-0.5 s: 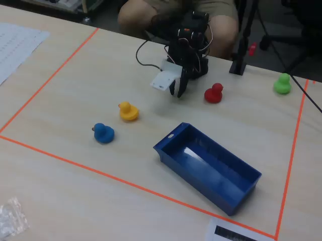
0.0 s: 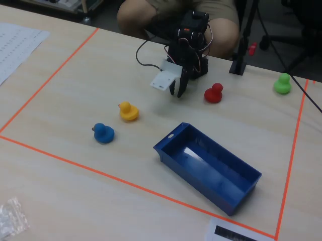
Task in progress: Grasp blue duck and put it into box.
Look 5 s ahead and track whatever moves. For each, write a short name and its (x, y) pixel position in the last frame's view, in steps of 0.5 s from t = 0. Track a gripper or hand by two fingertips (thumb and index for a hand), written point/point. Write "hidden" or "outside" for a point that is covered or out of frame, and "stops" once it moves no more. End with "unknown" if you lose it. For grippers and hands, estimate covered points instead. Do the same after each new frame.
blue rubber duck: (104, 133) (104, 133) (104, 133) (104, 133) (104, 133) (104, 133) (104, 133) (103, 133) (134, 117) (206, 113) (223, 150)
gripper: (174, 96)/(177, 97) (174, 96)/(177, 97) (174, 96)/(177, 97) (172, 95)/(173, 95) (129, 77)/(139, 85) (92, 102)/(101, 111) (84, 125)/(92, 136) (91, 131)/(98, 140) (96, 125)/(97, 127) (195, 126)/(197, 126) (218, 165)/(220, 165)

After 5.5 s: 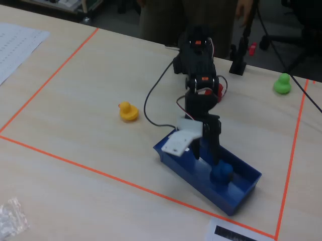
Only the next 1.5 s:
human hand on the left: (144, 4)/(142, 7) (124, 5)/(121, 9) (104, 6)/(101, 11) (85, 8)/(80, 13)
human hand on the right: (237, 18)/(242, 26) (210, 16)/(216, 23) (183, 14)/(189, 21) (156, 12)/(163, 18)
gripper: (199, 163)/(213, 168) (177, 95)/(177, 95) (172, 97)/(172, 97) (175, 96)/(176, 96)

